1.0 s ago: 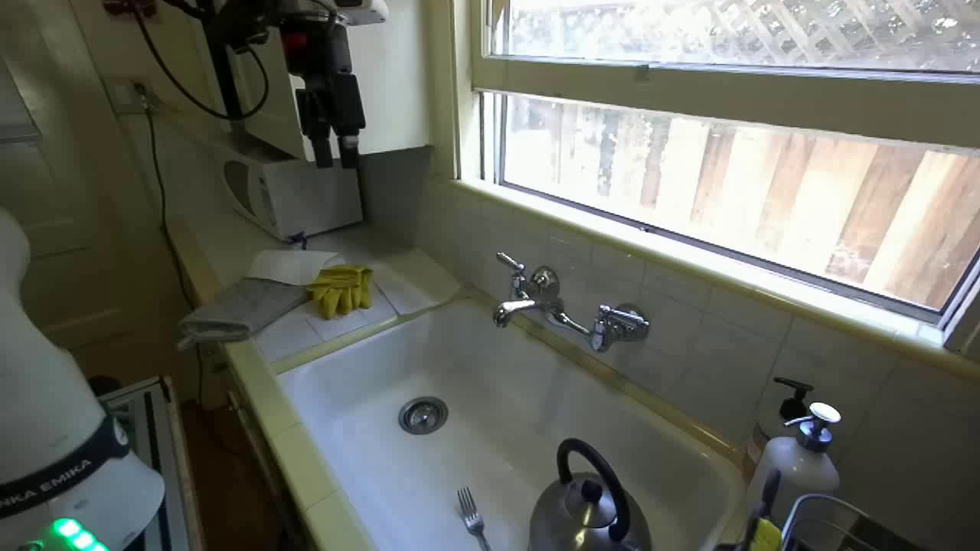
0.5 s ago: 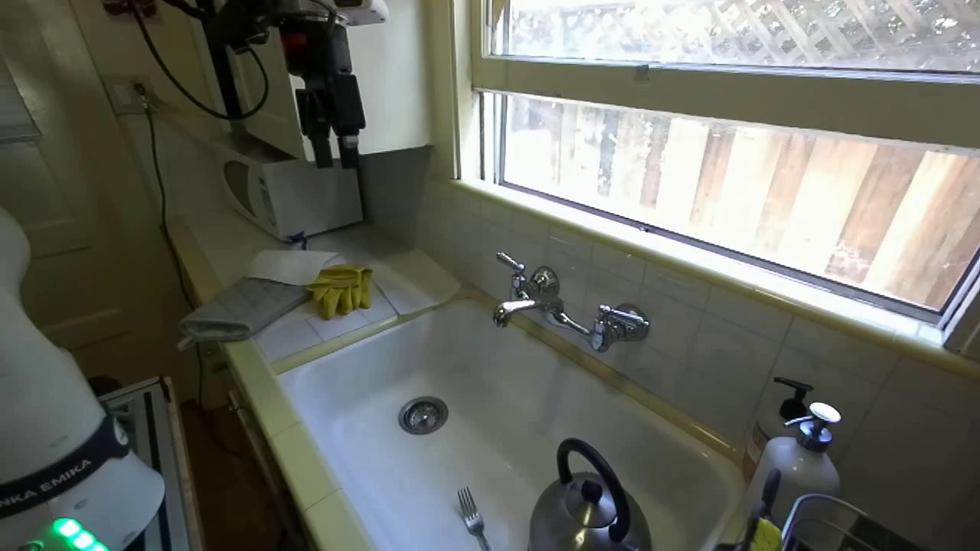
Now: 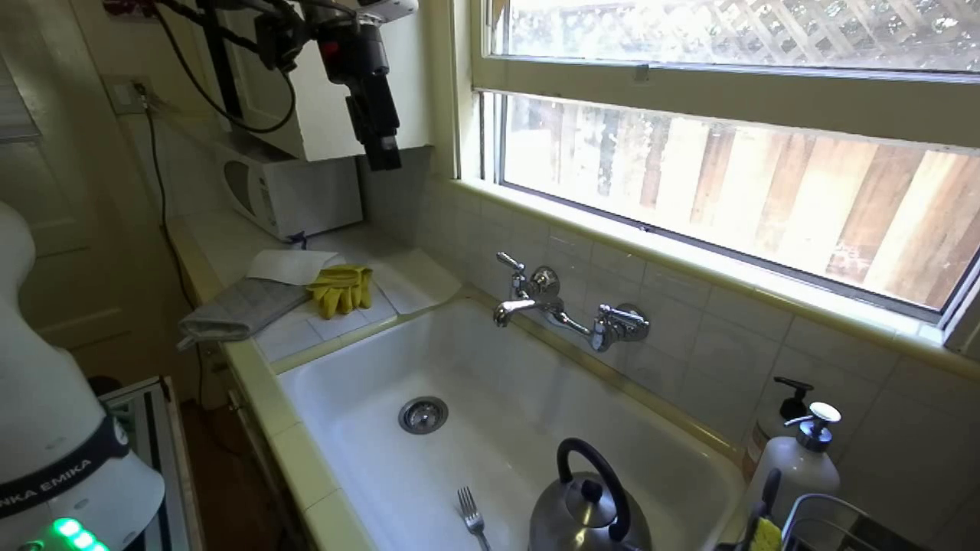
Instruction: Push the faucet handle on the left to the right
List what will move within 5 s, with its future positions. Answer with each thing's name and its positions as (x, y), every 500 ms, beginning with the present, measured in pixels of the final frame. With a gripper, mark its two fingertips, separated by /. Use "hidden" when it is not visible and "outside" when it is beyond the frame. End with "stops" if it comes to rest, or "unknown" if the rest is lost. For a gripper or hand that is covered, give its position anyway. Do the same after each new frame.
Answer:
gripper: (395, 170)/(380, 172) (434, 204)/(419, 196) (450, 222)/(436, 207) (457, 235)/(442, 219) (460, 238)/(444, 223) (490, 255)/(472, 238) (499, 261)/(486, 243) (498, 266)/(496, 248) (499, 273)/(504, 254) stops

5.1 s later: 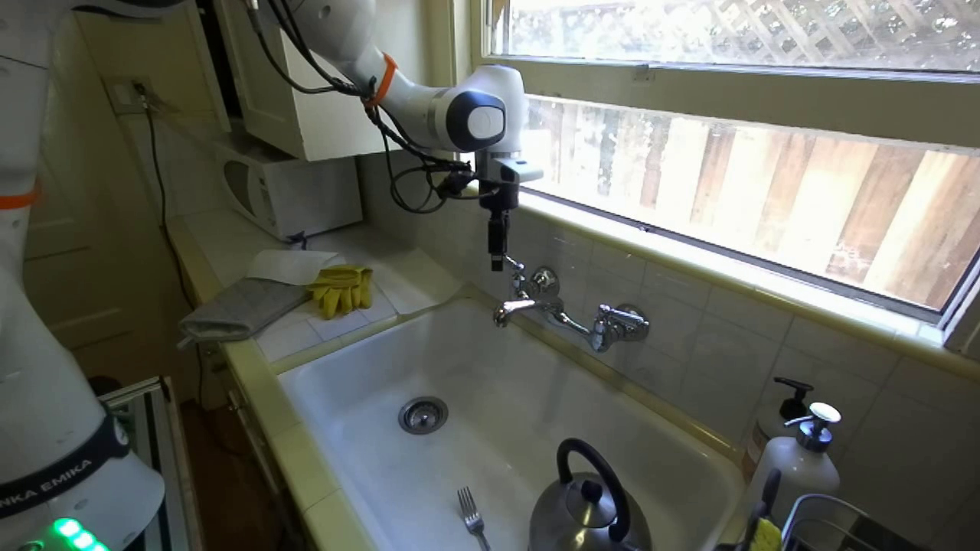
gripper: (498, 271)/(501, 255) (501, 274)/(503, 257) (499, 280)/(500, 263) (495, 283)/(496, 265) (488, 293)/(490, 276) (496, 296)/(497, 277) (503, 283)/(502, 264) (505, 267)/(495, 248) (496, 260)/(478, 240) (486, 266)/(466, 245) (488, 272)/(463, 252)

